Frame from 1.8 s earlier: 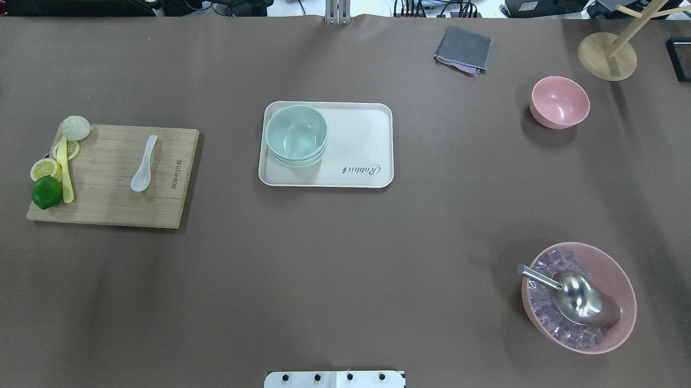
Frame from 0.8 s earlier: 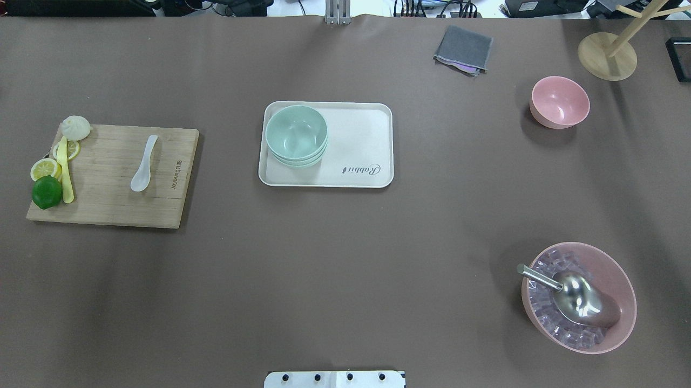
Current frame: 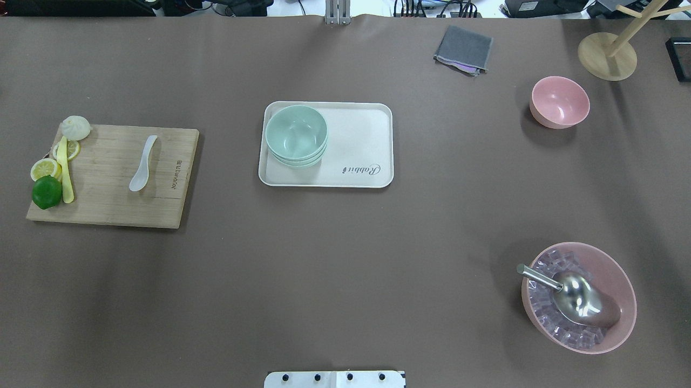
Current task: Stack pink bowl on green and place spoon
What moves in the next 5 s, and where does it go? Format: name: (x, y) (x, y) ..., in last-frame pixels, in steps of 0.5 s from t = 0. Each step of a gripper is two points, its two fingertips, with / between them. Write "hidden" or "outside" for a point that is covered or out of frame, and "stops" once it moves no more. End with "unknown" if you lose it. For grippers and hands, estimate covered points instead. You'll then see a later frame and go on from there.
robot's right gripper: outside outside outside outside outside (683, 102)/outside (631, 99)/(670, 105) (592, 97)/(629, 103) (575, 106)/(612, 111) (573, 113)/(602, 117) (582, 117)/(585, 117)

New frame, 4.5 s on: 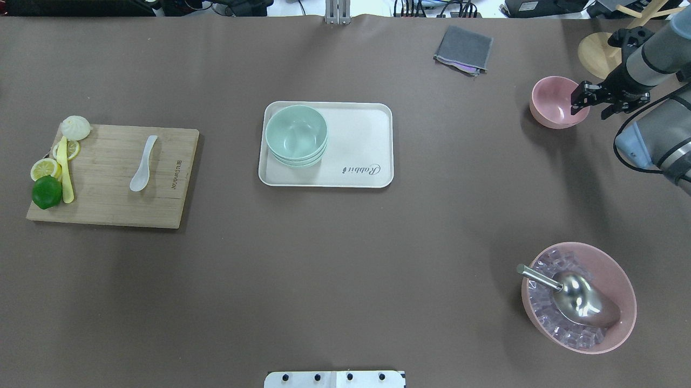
small pink bowl: (559, 102) (558, 109) (556, 93) (551, 76) (532, 70) (507, 64) (485, 60) (473, 59) (462, 62) (457, 61) (445, 60)
robot's left gripper: outside outside outside (9, 106)/(51, 107) (85, 133)/(126, 134) (122, 142)/(159, 143) (132, 148)/(166, 149) (136, 152)/(165, 153) (139, 154)/(159, 155) (147, 155)/(154, 155) (150, 146)/(157, 147)
robot's right gripper: (572, 112)/(603, 116) (582, 117)/(585, 118) (582, 102)/(584, 103) (577, 83)/(579, 83) (555, 77)/(557, 78) (525, 78)/(527, 79) (510, 74)/(511, 75) (498, 75)/(500, 76) (487, 79)/(488, 80) (482, 78)/(484, 79) (468, 75)/(470, 76)

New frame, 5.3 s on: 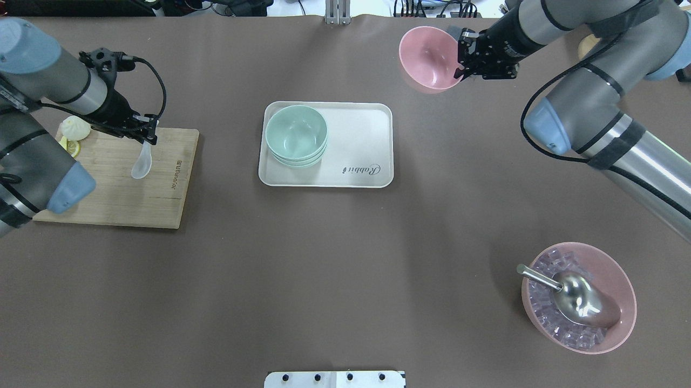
small pink bowl: (431, 59) (347, 79) (309, 94) (304, 105) (300, 116) (295, 127) stops
white soup spoon: (144, 154) (134, 137) (134, 138) (134, 138) (134, 138) (134, 138) (157, 120) (212, 105) (259, 107) (284, 115) (290, 125)
robot's left gripper: (141, 133)/(147, 132) (137, 126)/(144, 126) (137, 127)/(143, 127) (136, 127)/(143, 127) (136, 128)/(143, 127) (136, 128)/(143, 127) (159, 110)/(166, 110) (219, 81)/(226, 80) (272, 91)/(279, 90) (290, 93)/(296, 92) (286, 87)/(305, 85)
robot's right gripper: (433, 81)/(435, 82) (376, 93)/(378, 94) (341, 109)/(343, 110) (325, 123)/(327, 124) (323, 126)/(325, 127) (318, 124)/(329, 130) (316, 104)/(350, 125) (367, 82)/(401, 104) (414, 75)/(447, 95) (425, 78)/(459, 97) (434, 85)/(468, 103)

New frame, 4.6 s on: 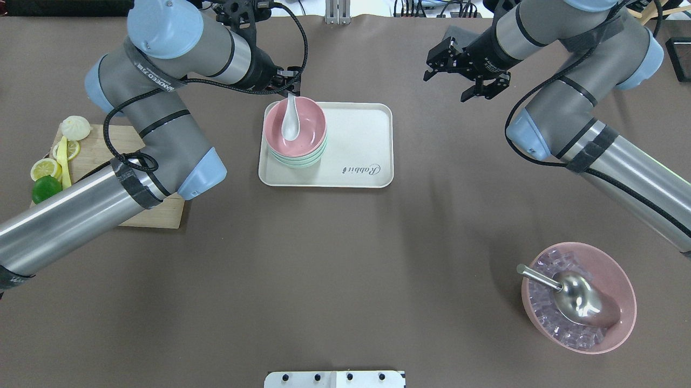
robot's left gripper: (289, 92)/(296, 91) (283, 85)/(306, 83) (195, 71)/(233, 66) (45, 32)/(95, 39) outside outside outside outside outside stops
robot's right gripper: (426, 79)/(460, 98) (438, 87)/(472, 104) (492, 84)/(525, 100) (588, 91)/(626, 96) (677, 100)/outside outside outside outside outside stops

